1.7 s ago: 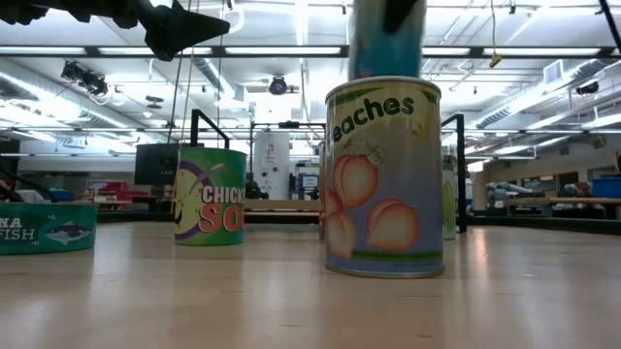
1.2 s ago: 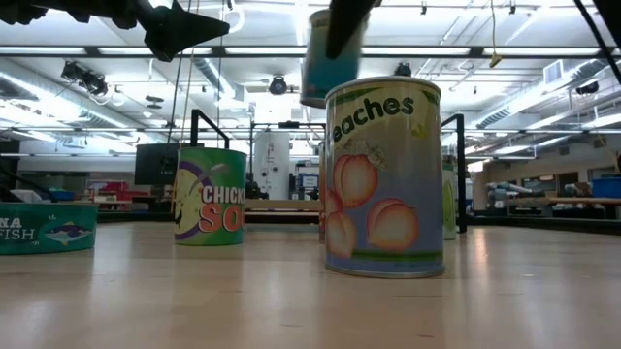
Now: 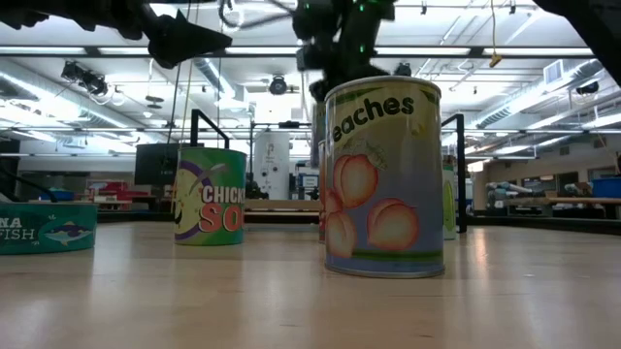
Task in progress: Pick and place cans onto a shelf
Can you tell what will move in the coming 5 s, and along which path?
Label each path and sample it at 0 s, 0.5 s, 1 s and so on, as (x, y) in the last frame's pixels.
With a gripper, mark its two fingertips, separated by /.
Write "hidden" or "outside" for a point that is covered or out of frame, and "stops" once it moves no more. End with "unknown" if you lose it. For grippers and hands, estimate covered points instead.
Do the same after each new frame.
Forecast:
robot's left gripper: (231, 43)/outside (236, 56)/(230, 17) stops
robot's right gripper: (339, 137)/(321, 137) (349, 170)/(330, 164) (354, 172)/(333, 163) (357, 172)/(334, 161) (357, 171)/(335, 159) (352, 158)/(331, 148) (351, 151)/(331, 143) (357, 149)/(337, 141) (360, 144)/(340, 138) (351, 138)/(334, 130) (352, 145)/(338, 131)

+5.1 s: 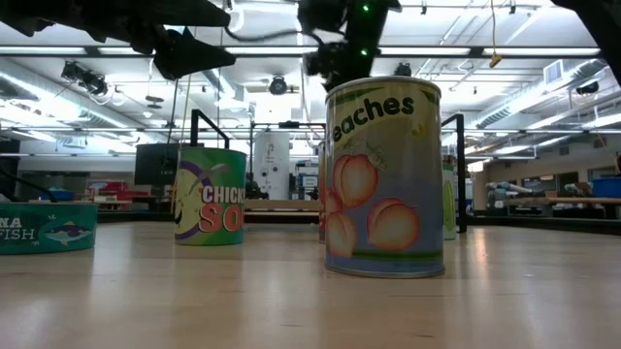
robot's left gripper: (235, 59)/(228, 20) (234, 60)/(227, 19) (234, 60)/(227, 20) (233, 61)/(226, 23) (233, 51)/(223, 21) (224, 41)/(210, 14) stops
robot's right gripper: (342, 139)/(330, 125) (313, 149)/(315, 134) (340, 159)/(337, 139) (337, 146)/(332, 126) (317, 88)/(307, 98) (350, 65)/(332, 81) (346, 57)/(324, 72) (327, 19)/(294, 62) (336, 9)/(312, 68) (312, 68)/(328, 102) (351, 114)/(359, 134)

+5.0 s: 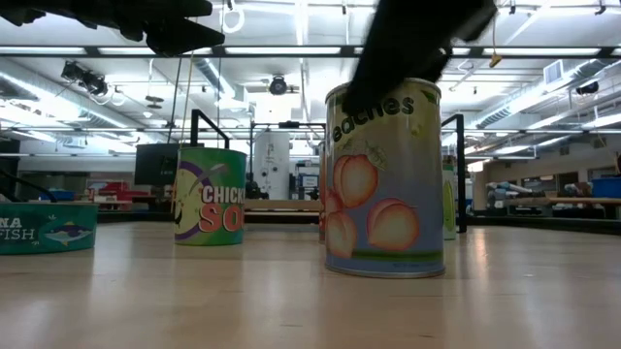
peaches can: (384, 177) (389, 177) (333, 44) (334, 116) hidden hidden hidden hidden hidden hidden hidden
robot's right gripper: (351, 114)/(359, 134) (373, 149)/(371, 161) (325, 18)/(323, 41) (327, 120)/(321, 122) (340, 153)/(334, 149) (339, 156)/(334, 151) (346, 151)/(341, 142) (316, 133)/(322, 121) (327, 140)/(332, 127) (305, 96)/(311, 102) (336, 107)/(324, 118)

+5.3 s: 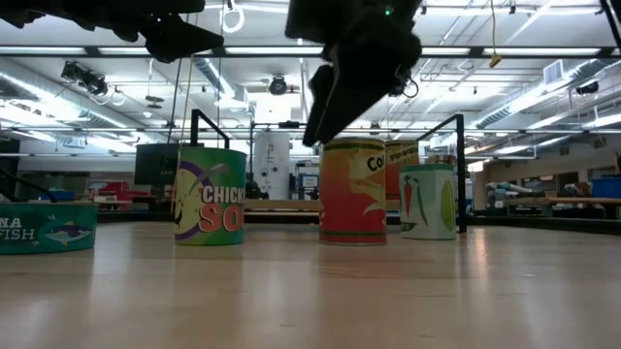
red corn can: (353, 191) (354, 191) (321, 141) (305, 137) (308, 144) (315, 150) (314, 151) (303, 139) (302, 134) (312, 143) (322, 155)
robot's right gripper: (322, 139)/(307, 144) (352, 180)/(331, 175) (313, 127)/(307, 127) (289, 126)/(297, 128) (297, 134)/(305, 134) (305, 143)/(315, 143) (298, 137)/(316, 142) (284, 129)/(306, 138) (282, 101)/(302, 111) (286, 140)/(307, 145) (306, 148)/(326, 152)

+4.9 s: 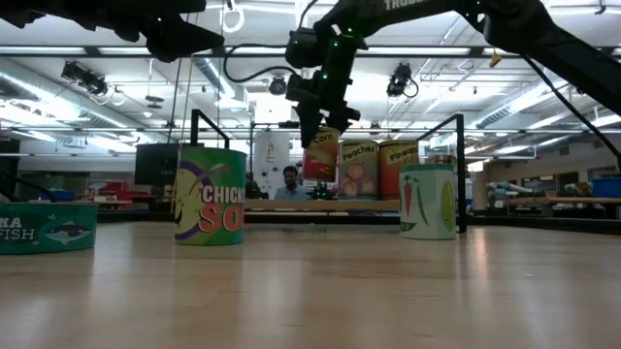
red corn can: (321, 154) (324, 160) (325, 172) stops
robot's right gripper: (302, 146)/(322, 150) (308, 152)/(328, 157) (309, 163)/(329, 166) (307, 169)/(330, 172) (306, 163)/(331, 169) (304, 131)/(325, 140) (323, 135)/(328, 130) (331, 150)/(338, 141) (329, 146)/(337, 136) (291, 135)/(304, 129) (299, 149)/(312, 144)

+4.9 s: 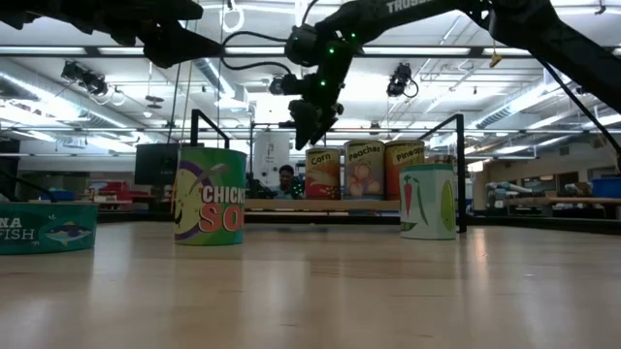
white and green vegetable can: (428, 202) (428, 202) (428, 202) (428, 202) (428, 202) (428, 202) (428, 202) (428, 202) (428, 202) (428, 202) (422, 190)
robot's left gripper: (221, 49)/(201, 13) (221, 49)/(201, 13) (220, 50)/(201, 16) (220, 51)/(200, 18) (212, 38)/outside (212, 39)/outside (219, 38)/outside (226, 43)/(212, 12) (226, 43)/(211, 14) (225, 44)/(210, 13) (224, 45)/(206, 12)
robot's right gripper: (297, 148)/(311, 143) (310, 153)/(323, 147) (303, 136)/(316, 130) (293, 112)/(302, 110) (322, 80)/(323, 82) (373, 121)/(359, 115) (412, 127)/(402, 127) (404, 149)/(393, 150) (408, 153)/(393, 153) (418, 172)/(402, 171) (427, 201)/(414, 199)

